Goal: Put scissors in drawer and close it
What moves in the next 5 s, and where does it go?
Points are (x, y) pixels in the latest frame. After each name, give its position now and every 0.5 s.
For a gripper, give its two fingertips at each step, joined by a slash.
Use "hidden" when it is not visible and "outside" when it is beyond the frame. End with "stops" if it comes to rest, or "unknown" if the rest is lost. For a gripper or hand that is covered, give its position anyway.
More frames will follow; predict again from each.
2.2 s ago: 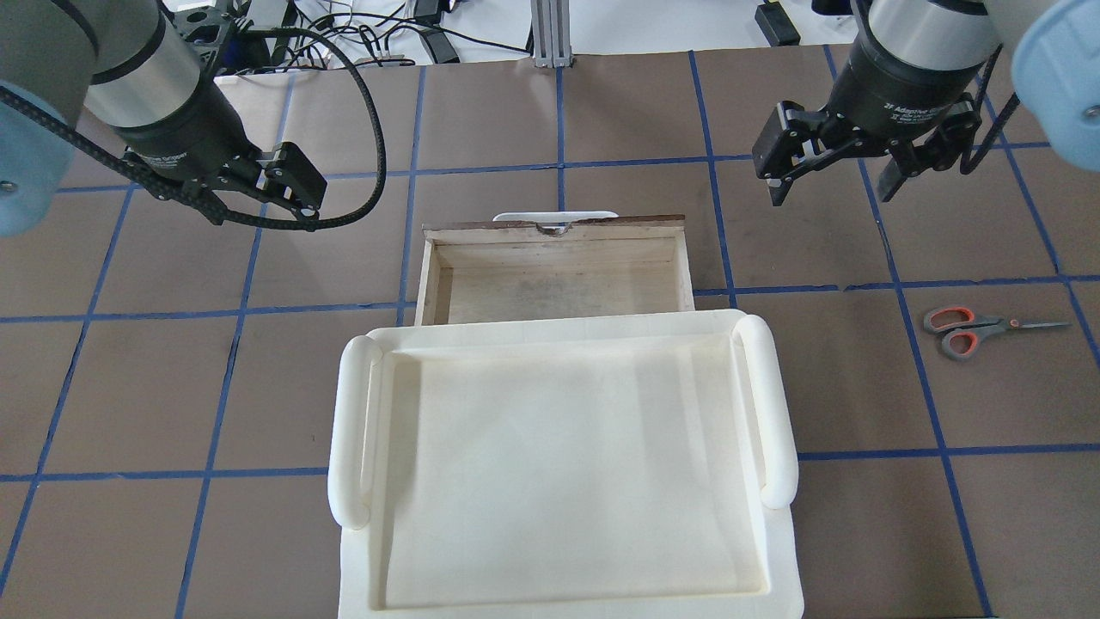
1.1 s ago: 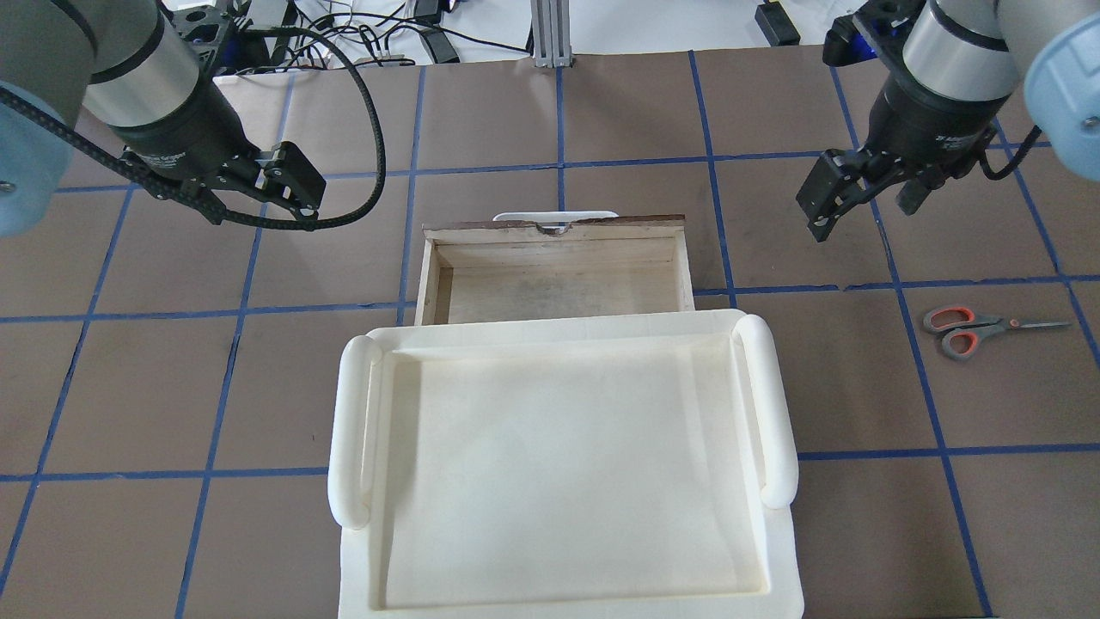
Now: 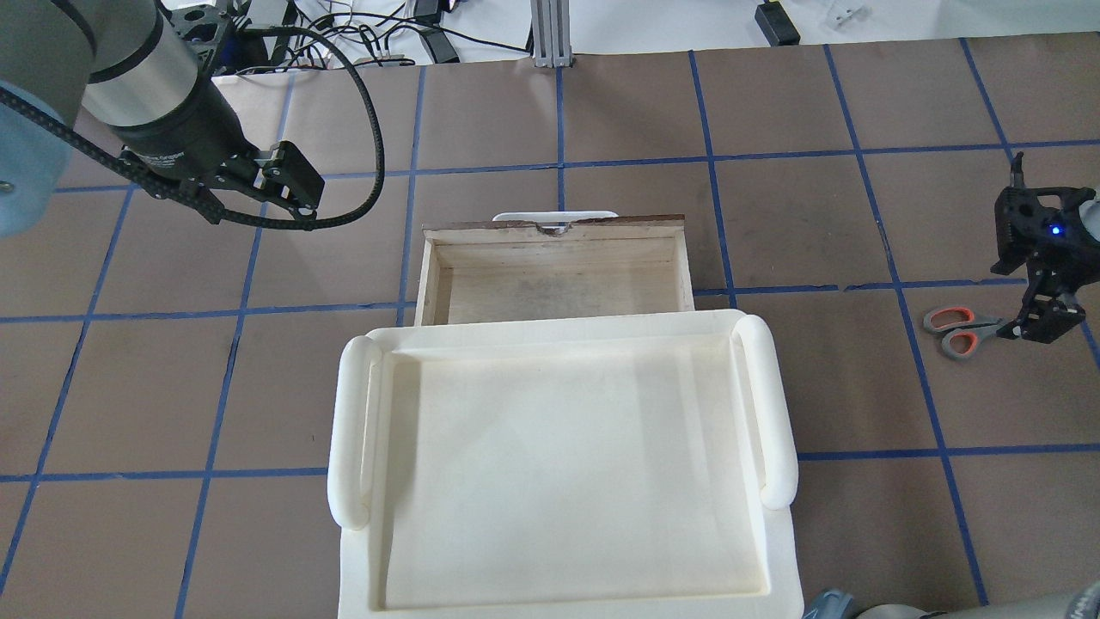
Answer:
orange and grey scissors: (987, 328) (987, 328) (987, 328) (987, 328) (988, 331) (994, 324) (1003, 312) (1018, 255) (942, 204) (819, 204) (628, 249)
robot's right gripper: (1006, 331)/(1003, 272) (1023, 343)/(1001, 283) (1014, 348)/(989, 292) (1016, 352)/(993, 303) (1013, 347)/(994, 309) (1007, 337)/(998, 319) (1019, 324)/(1010, 306) (1050, 270)/(1041, 249) (989, 197)/(979, 174) (804, 219)/(797, 194) (615, 256)/(611, 234)

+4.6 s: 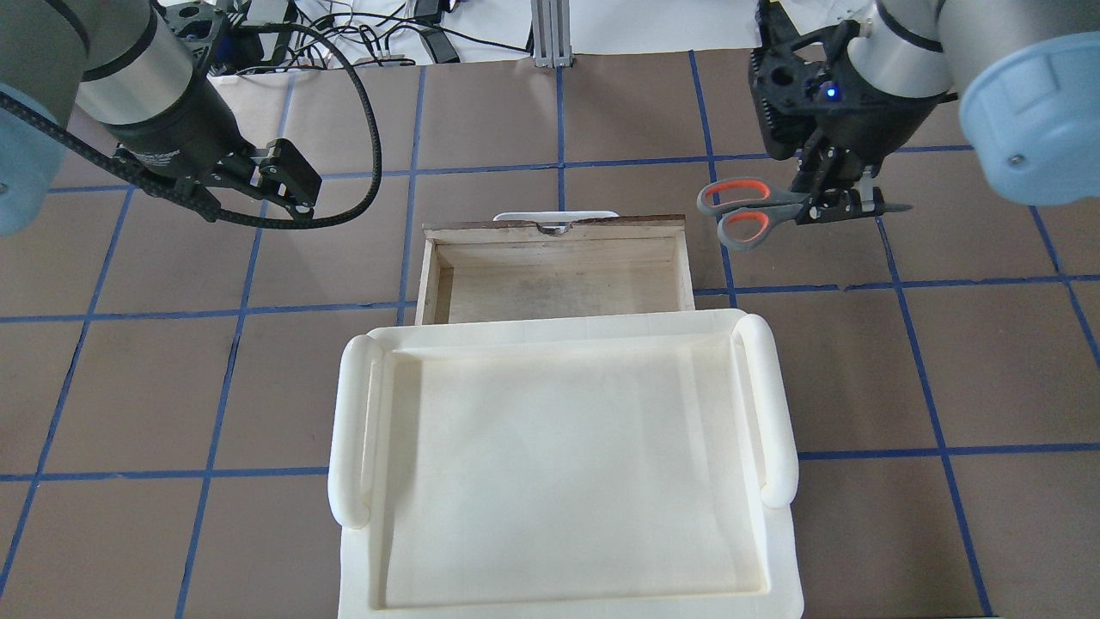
orange and grey scissors: (791, 210) (581, 261) (552, 279) (539, 295) stops
robot's left gripper: (221, 216)/(307, 222) (229, 215)/(313, 221) (235, 216)/(318, 221) (222, 203)/(306, 211) (206, 199)/(292, 207) (201, 204)/(289, 212) (195, 206)/(283, 215) (206, 203)/(291, 211) (215, 210)/(298, 217) (228, 205)/(309, 211) (270, 182)/(349, 187)
robot's right gripper: (760, 227)/(754, 203) (585, 268)/(582, 246) (551, 295)/(548, 274) (551, 301)/(548, 281) (550, 310)/(545, 272) (576, 287)/(572, 219) (694, 227)/(712, 154) (729, 213)/(799, 157) (723, 210)/(817, 177) (721, 204)/(821, 188) (758, 221)/(867, 213)

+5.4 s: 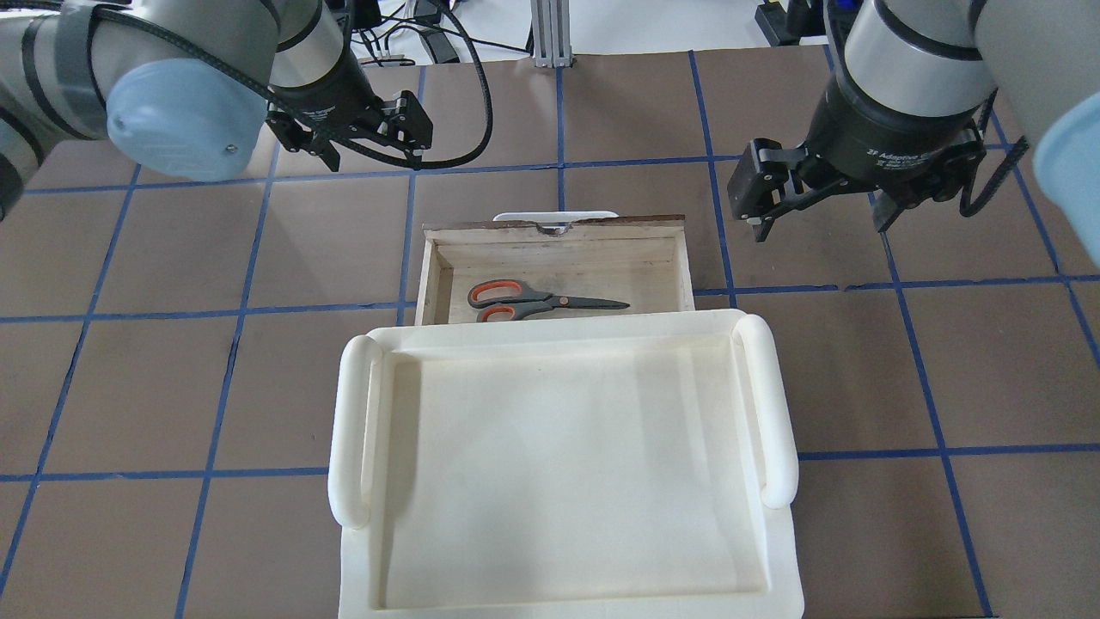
robot's left gripper: (338, 165)/(414, 164) (408, 164)/(478, 156) (451, 179)/(514, 168) (464, 202)/(524, 191) (464, 221)/(525, 212) (461, 224)/(524, 214) (459, 230)/(523, 219) (456, 231)/(521, 220) (455, 225)/(519, 211) (467, 234)/(528, 216) (469, 245)/(530, 227)

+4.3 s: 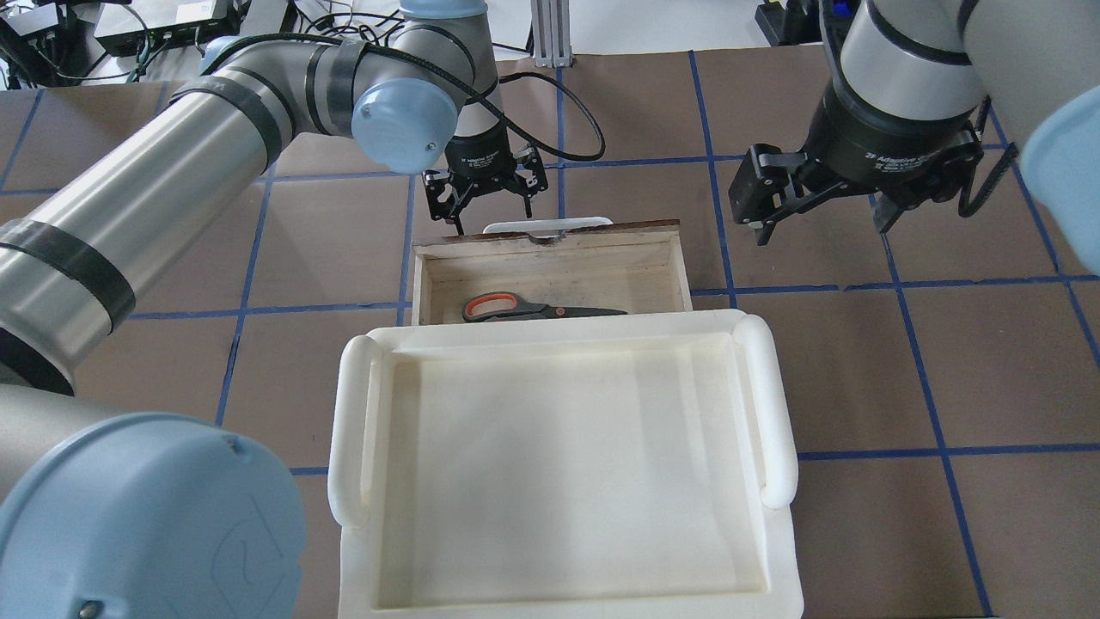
wooden drawer with white handle: (550, 289) (550, 291) (550, 293) (550, 298) (550, 311) (550, 324) (550, 340) (550, 357) (551, 372) (552, 384) hidden
robot's left gripper: (463, 231)/(525, 214) (470, 241)/(531, 223) (468, 250)/(529, 232) (462, 255)/(526, 237) (459, 264)/(524, 247) (453, 276)/(520, 261) (452, 291)/(520, 277) (450, 309)/(519, 295) (449, 324)/(519, 312) (445, 335)/(516, 325) (445, 344)/(516, 334)

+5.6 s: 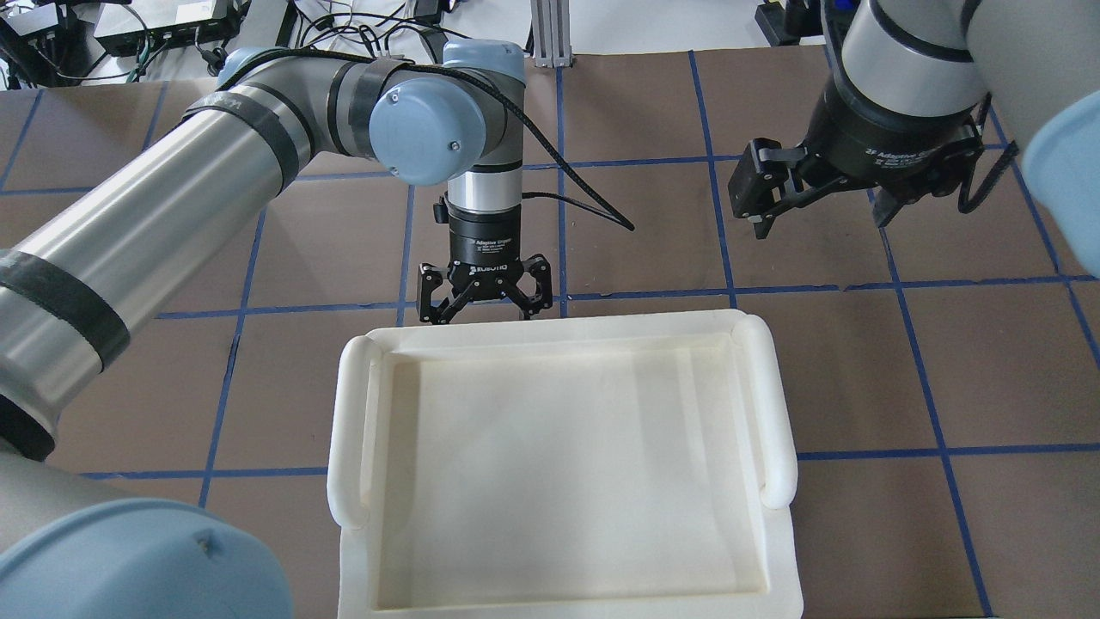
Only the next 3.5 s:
robot's left gripper: (449, 350)/(520, 341) (448, 325)/(519, 314) (406, 233)/(479, 219) (297, 147)/(378, 144) (232, 131)/(320, 128) (226, 157)/(314, 156) (197, 172)/(288, 168) (196, 173)/(287, 168)

